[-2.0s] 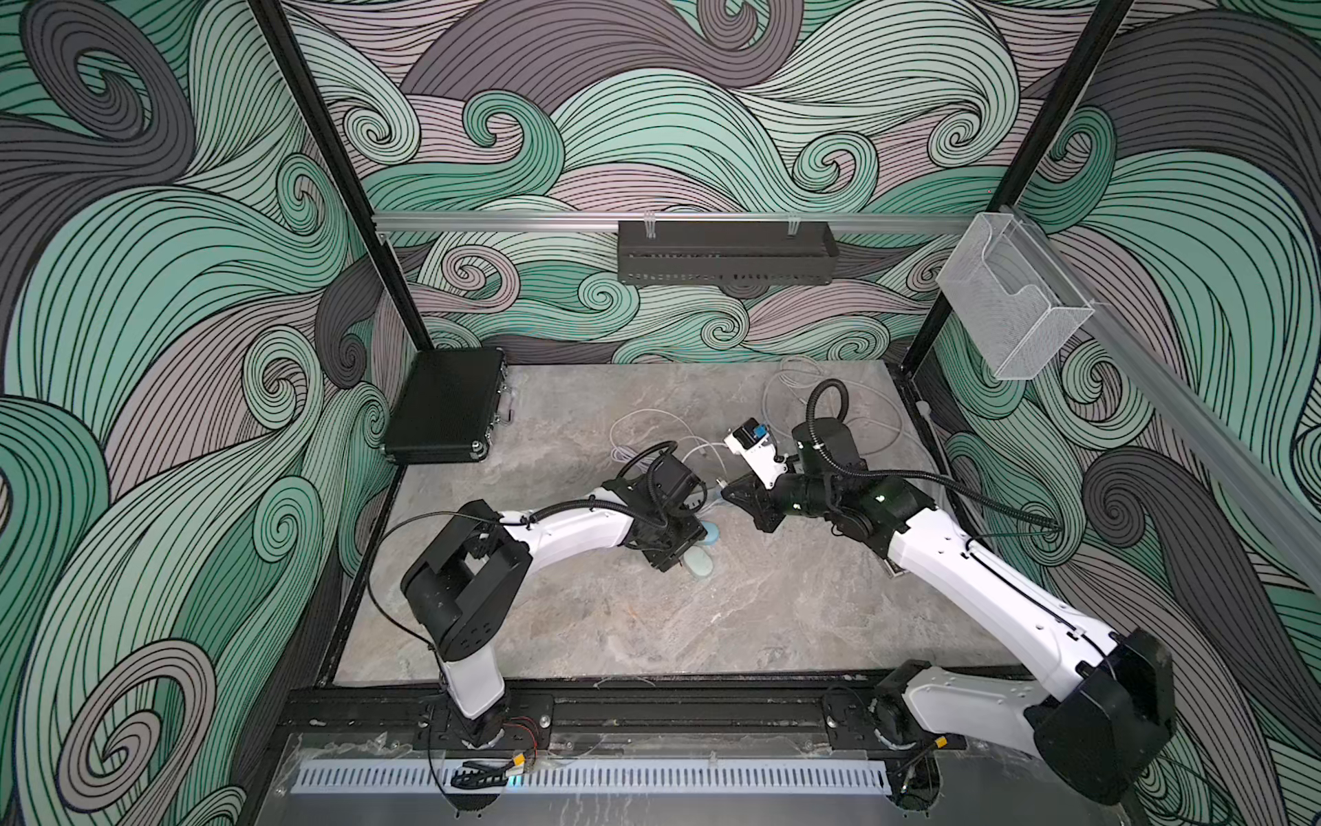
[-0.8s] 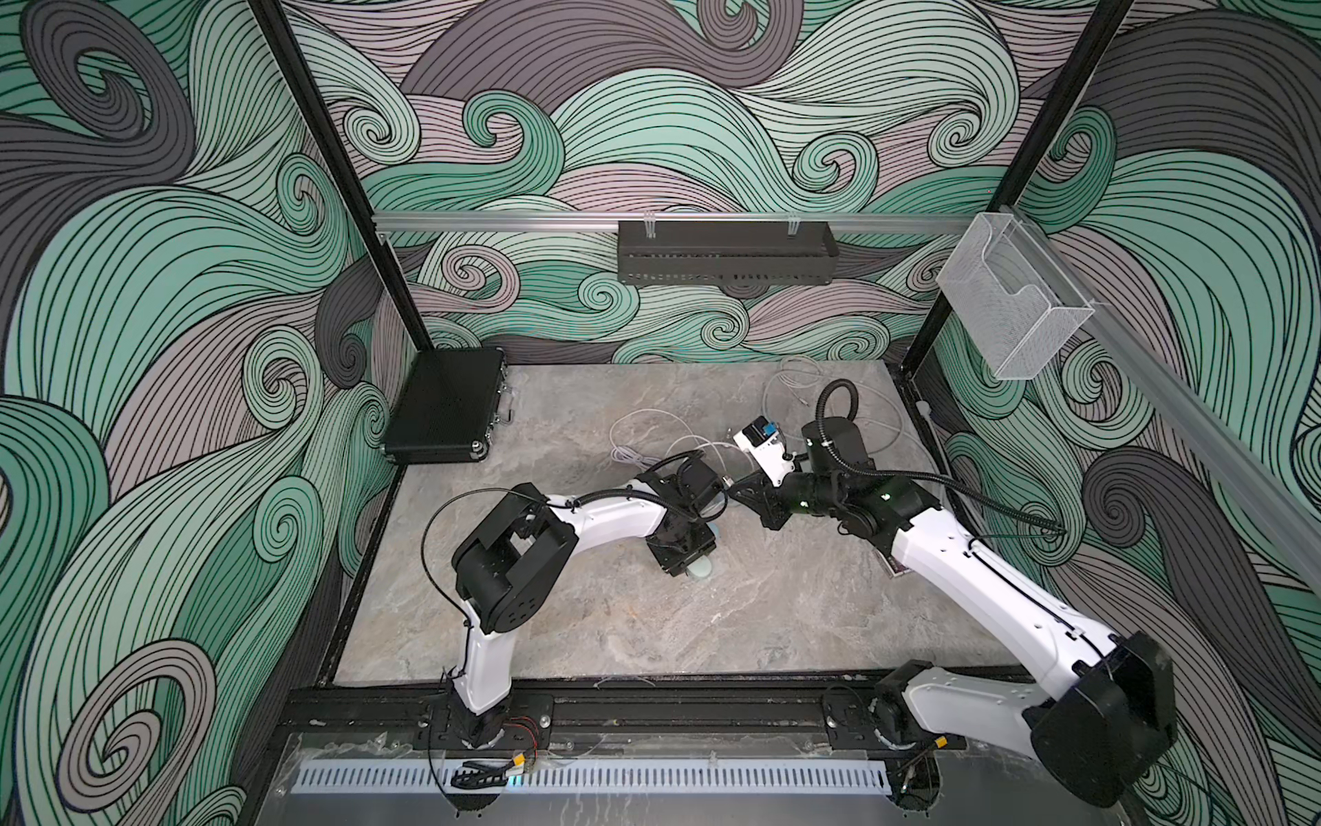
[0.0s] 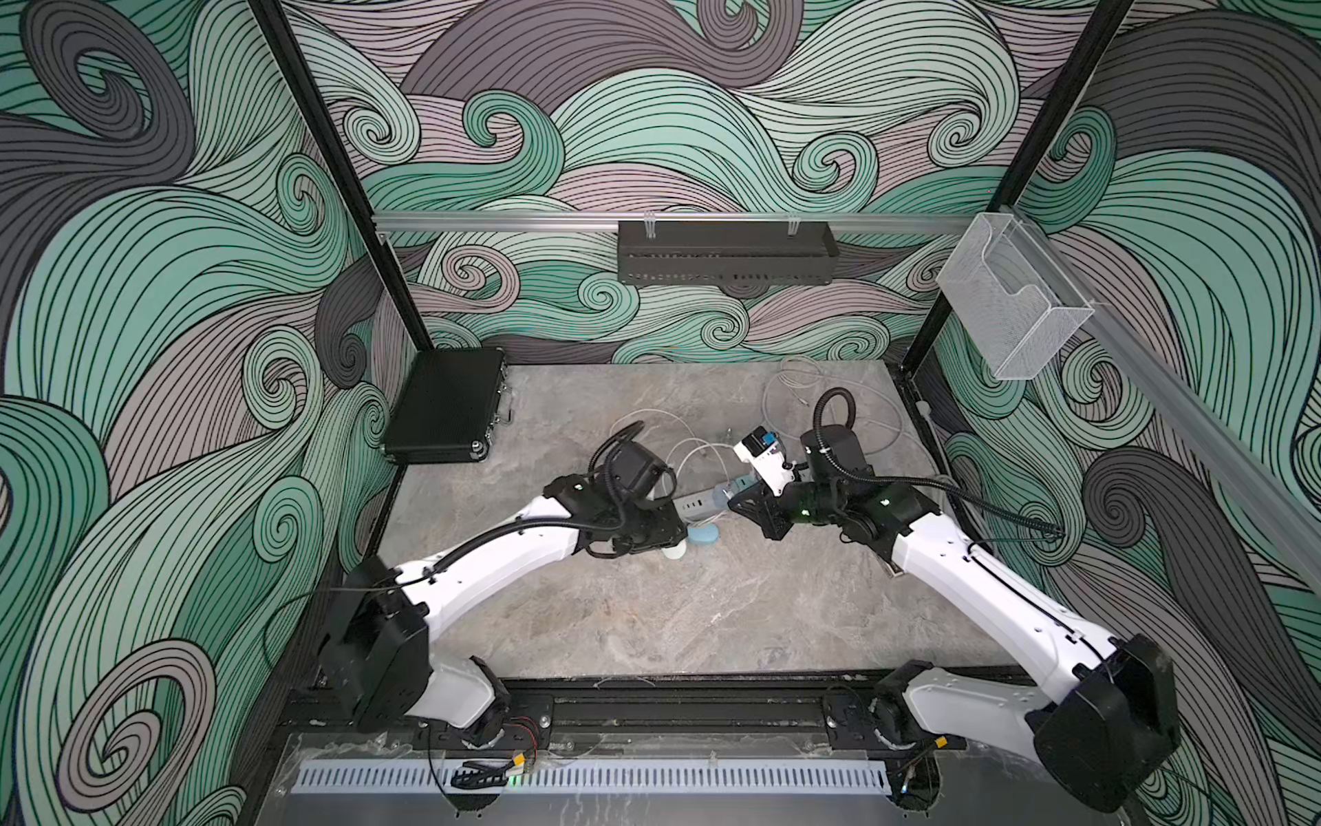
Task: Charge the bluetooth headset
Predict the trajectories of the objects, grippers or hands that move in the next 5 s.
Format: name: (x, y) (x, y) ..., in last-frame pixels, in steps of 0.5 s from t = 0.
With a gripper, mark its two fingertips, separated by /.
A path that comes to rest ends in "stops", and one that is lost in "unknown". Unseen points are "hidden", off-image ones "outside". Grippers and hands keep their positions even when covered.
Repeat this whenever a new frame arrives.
mint green earbud case: (673, 545) (640, 522) (648, 522) (652, 522) (652, 523) (651, 525) (649, 525) (648, 527) (648, 527) (646, 519) (641, 499)
robot's left gripper: (661, 536)/(682, 532) (635, 509)/(650, 512) (647, 511)/(659, 511) (649, 514)/(661, 512) (649, 514)/(661, 512) (649, 515)/(661, 512) (648, 516)/(660, 514) (646, 518)/(659, 516) (647, 517)/(659, 516) (646, 515)/(659, 514) (639, 481)/(652, 490)
robot's right gripper: (729, 505)/(732, 502) (708, 533)/(710, 529) (707, 532)/(709, 527) (693, 531)/(695, 526) (687, 530)/(689, 525) (683, 531)/(685, 526) (680, 533)/(682, 528) (678, 532)/(679, 527) (679, 533)/(680, 530) stops

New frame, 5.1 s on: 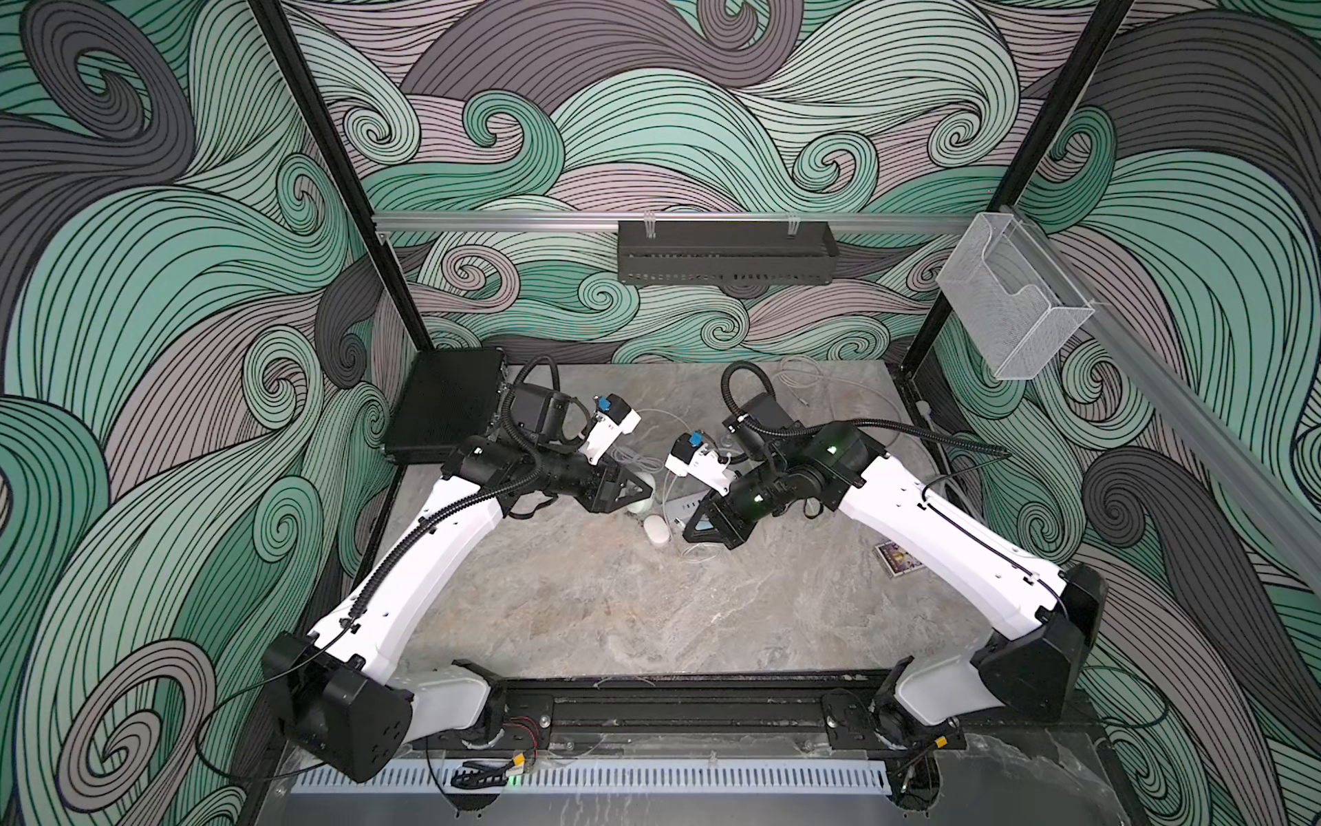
robot's left gripper: (636, 482)/(649, 491) (644, 487)/(656, 500) (655, 489)/(666, 503) stops

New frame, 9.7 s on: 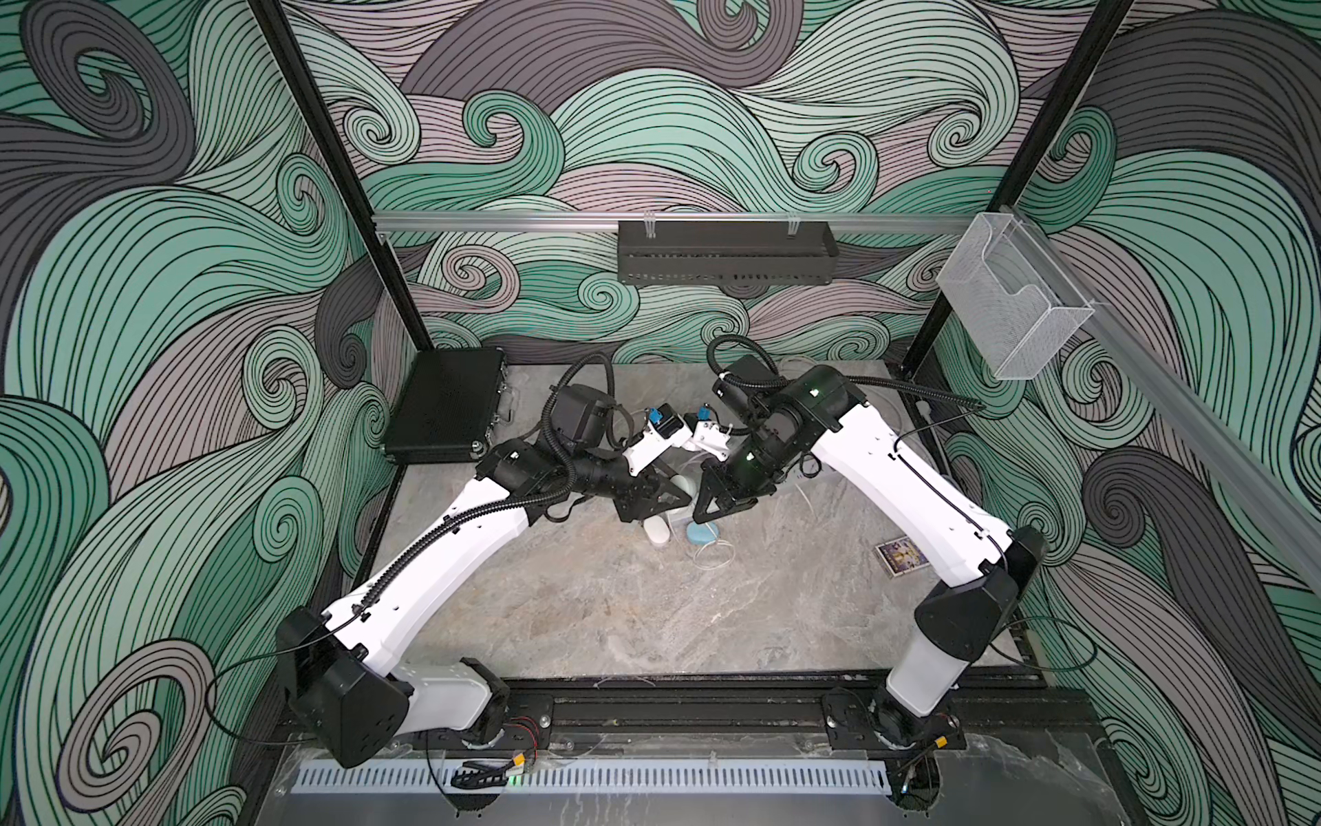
mint green earbud case: (681, 487) (672, 486) (662, 490) (627, 513) (558, 536) (521, 529) (508, 525) (512, 525) hidden hidden hidden
thin beige charging cable: (689, 568) (685, 563) (681, 557) (667, 544) (636, 538) (611, 517) (601, 506) (601, 506) (601, 506) (601, 506) hidden
robot's left gripper: (681, 485)/(691, 503) (673, 480)/(685, 497) (662, 480)/(675, 496) (618, 491)/(634, 500) (552, 524)/(571, 525) (504, 523)/(523, 516) (504, 526)/(521, 517) (499, 485)/(527, 471) (582, 499)/(609, 507) (625, 523)/(650, 543) (634, 527)/(660, 548)
robot's right gripper: (697, 516)/(699, 516) (690, 511)/(692, 510) (680, 507)/(696, 504) (728, 482)/(747, 479) (736, 489)/(757, 485) (742, 487)/(765, 483) (743, 483)/(767, 480) (752, 482)/(775, 479) (758, 477)/(780, 476) (761, 489)/(782, 487) (763, 513)/(785, 511)

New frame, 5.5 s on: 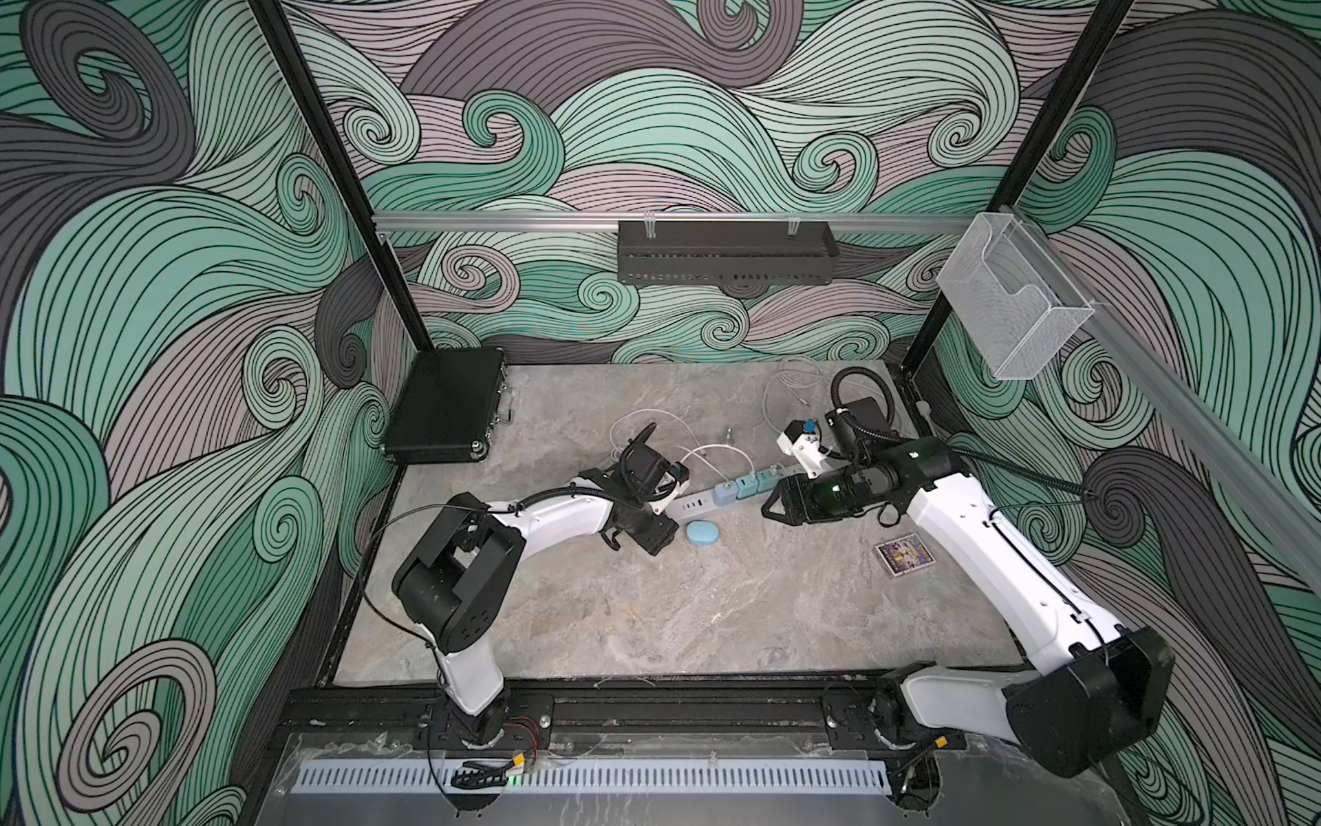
pinkish white earbud case: hidden hidden hidden (623, 533) (623, 535) (623, 535) (623, 535) (621, 528) (619, 501) (609, 495) (606, 491)
robot's left gripper: (647, 519)/(670, 540) (649, 517)/(670, 537) (638, 499)/(665, 517) (603, 533)/(636, 529) (599, 540)/(630, 530) (604, 535)/(633, 525) (607, 536)/(631, 527) (611, 531)/(630, 525) (603, 495)/(621, 490) stops
robot's right gripper: (763, 513)/(785, 511) (762, 513)/(784, 511) (762, 513)/(784, 512) (761, 514)/(782, 513) (757, 516)/(776, 518) (748, 519)/(767, 524) (748, 519)/(766, 525) (750, 516)/(769, 522) (764, 449)/(781, 453) (789, 416)/(807, 421) (855, 430)/(872, 437)

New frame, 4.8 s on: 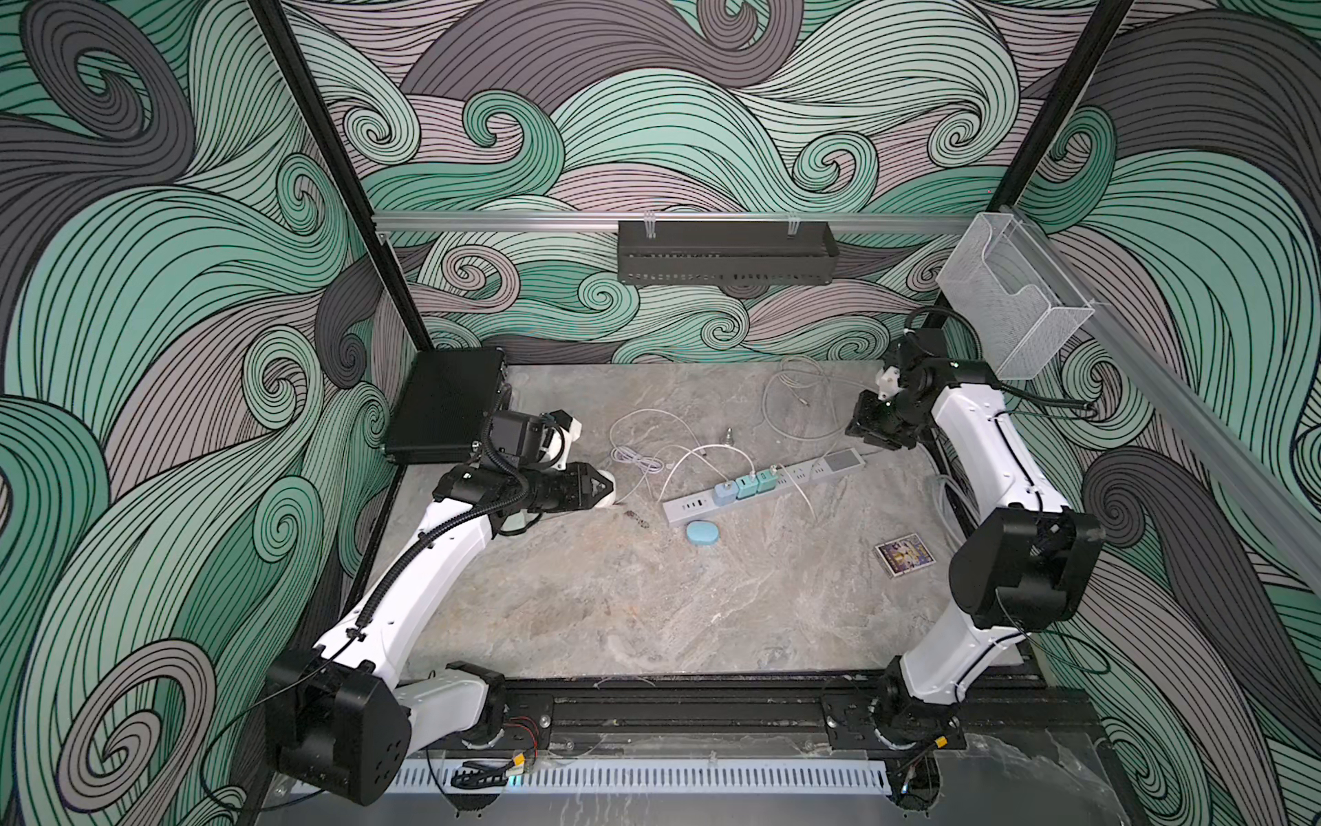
robot's right gripper: (846, 432)/(863, 439) (839, 420)/(852, 425) (805, 391)/(814, 390) (799, 396)/(808, 394) (799, 395)/(808, 392) (795, 399)/(802, 396) (792, 401)/(803, 397) (789, 395)/(801, 390) (804, 398)/(817, 393) stops

